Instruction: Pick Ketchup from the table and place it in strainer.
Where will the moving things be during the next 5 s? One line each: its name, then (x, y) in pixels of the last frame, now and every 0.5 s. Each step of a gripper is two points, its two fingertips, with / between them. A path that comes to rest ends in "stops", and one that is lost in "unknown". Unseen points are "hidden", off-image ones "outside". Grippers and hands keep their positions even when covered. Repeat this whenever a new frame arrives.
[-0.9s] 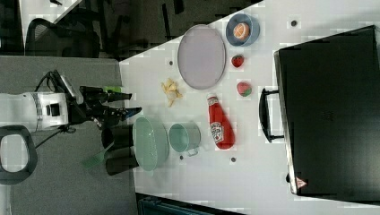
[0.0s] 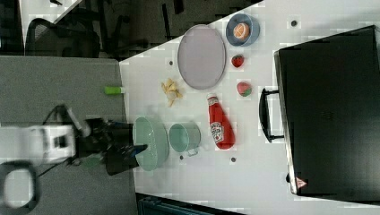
red ketchup bottle: (220, 125) (220, 125) (220, 125) (219, 124) (218, 123) (216, 122) (181, 125) (142, 129) (120, 133) (134, 140) (147, 145)
black two-finger gripper: (133, 137)/(147, 147) (172, 132)/(191, 140) (193, 122)/(211, 126) (202, 119)/(217, 123) (208, 120)/(222, 124) (215, 120)/(227, 125) (182, 125)/(193, 128) (144, 129)/(153, 131) (122, 134)/(130, 136) (134, 141)/(142, 143) (144, 146)/(152, 149)

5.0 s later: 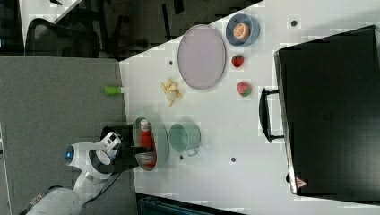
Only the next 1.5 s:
black two-finger gripper: (145, 147)/(153, 150) (128, 138)/(143, 143) (119, 123)/(130, 136) (113, 112)/(122, 131)

